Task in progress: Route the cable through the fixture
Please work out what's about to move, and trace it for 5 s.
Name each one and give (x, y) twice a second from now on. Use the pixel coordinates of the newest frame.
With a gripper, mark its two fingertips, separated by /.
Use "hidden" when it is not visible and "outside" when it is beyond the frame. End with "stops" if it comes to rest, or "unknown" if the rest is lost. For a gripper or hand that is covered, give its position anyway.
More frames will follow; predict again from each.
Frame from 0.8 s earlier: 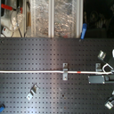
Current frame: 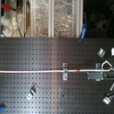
white cable with red marker: (55, 71) (52, 71) (50, 71) (48, 71) (48, 72) (46, 71) (45, 71) stops
robot's right gripper: (109, 70)/(109, 69) (103, 73)/(103, 71) (98, 71)/(98, 70) (97, 72)/(97, 71) (97, 72)/(97, 71) (93, 72)/(93, 71) (92, 73)/(92, 72) (92, 74)/(93, 73) (92, 75)/(93, 73) (91, 77)/(91, 76) (91, 79)/(91, 77)

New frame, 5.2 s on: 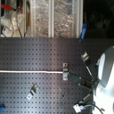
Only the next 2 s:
white cable with red marker: (45, 72) (43, 72) (42, 72) (41, 72) (40, 72)
robot's right gripper: (92, 81)/(92, 80) (89, 78)/(89, 77) (86, 77)/(86, 76) (84, 77)/(84, 75) (83, 79)/(83, 78)

